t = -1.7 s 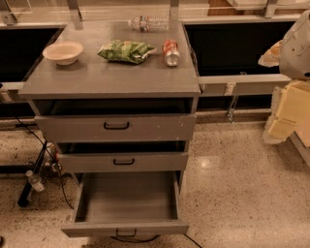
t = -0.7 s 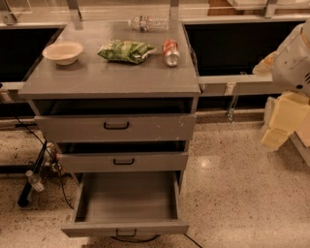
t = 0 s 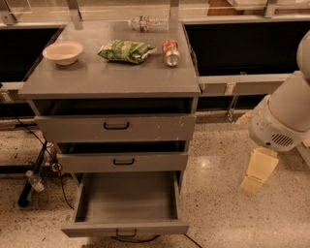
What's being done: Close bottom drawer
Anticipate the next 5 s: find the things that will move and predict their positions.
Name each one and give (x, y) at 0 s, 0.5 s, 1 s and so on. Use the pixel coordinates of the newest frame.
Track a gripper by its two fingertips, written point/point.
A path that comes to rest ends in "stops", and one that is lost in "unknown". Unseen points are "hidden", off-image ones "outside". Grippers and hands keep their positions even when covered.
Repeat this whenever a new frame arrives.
robot gripper with yellow fingers: (236, 123)/(245, 191) (233, 141)/(238, 177) (233, 151)/(235, 167) (231, 159)/(232, 165) (220, 188)/(221, 195) (217, 201)/(219, 208) (200, 227)/(202, 230) (183, 246)/(185, 246) (180, 246)/(182, 246) (164, 233)/(166, 237) (158, 225)/(159, 230)

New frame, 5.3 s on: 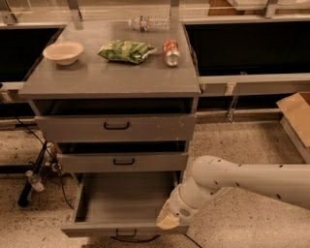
grey drawer with black handle: (126, 204) (126, 204) (126, 204) (126, 204) (126, 204) (126, 204) (126, 204) (126, 203) (126, 201) (127, 198) (127, 198)
robot gripper with yellow fingers: (156, 221)/(158, 226) (157, 226)/(158, 231) (155, 233)/(157, 237) (155, 234)/(157, 238) (154, 234)/(155, 238) (153, 236)/(154, 240) (152, 239)/(154, 243) (151, 238)/(153, 241) (151, 236)/(152, 240) (148, 235)/(149, 239) (147, 234)/(149, 238)

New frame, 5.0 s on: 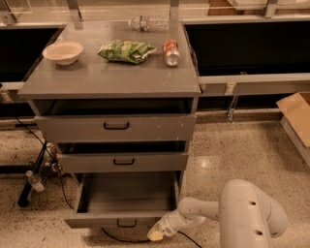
grey drawer with black handle: (127, 198) (127, 195) (127, 192) (127, 190) (127, 189) (128, 187) (128, 186) (128, 184) (128, 182) (128, 179) (128, 176)
robot gripper with yellow fingers: (147, 234)/(149, 238) (145, 231)/(147, 234) (143, 227)/(144, 231) (142, 225)/(144, 228) (142, 222)/(144, 226) (141, 219)/(143, 223) (140, 215)/(142, 218) (140, 214)/(142, 217) (140, 209)/(141, 213) (139, 204)/(140, 207) (138, 198)/(139, 201)

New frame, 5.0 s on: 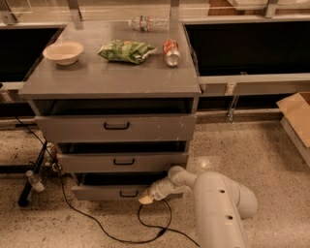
robot gripper with yellow fingers: (138, 198)/(139, 201) (140, 205)/(141, 208) (139, 208)/(140, 211) (138, 206)/(140, 210) (138, 204)/(139, 208) (138, 203)/(139, 206) (136, 201)/(138, 204) (135, 196)/(136, 200) (135, 194)/(136, 198) (141, 205)/(142, 208) (148, 218)/(150, 222)

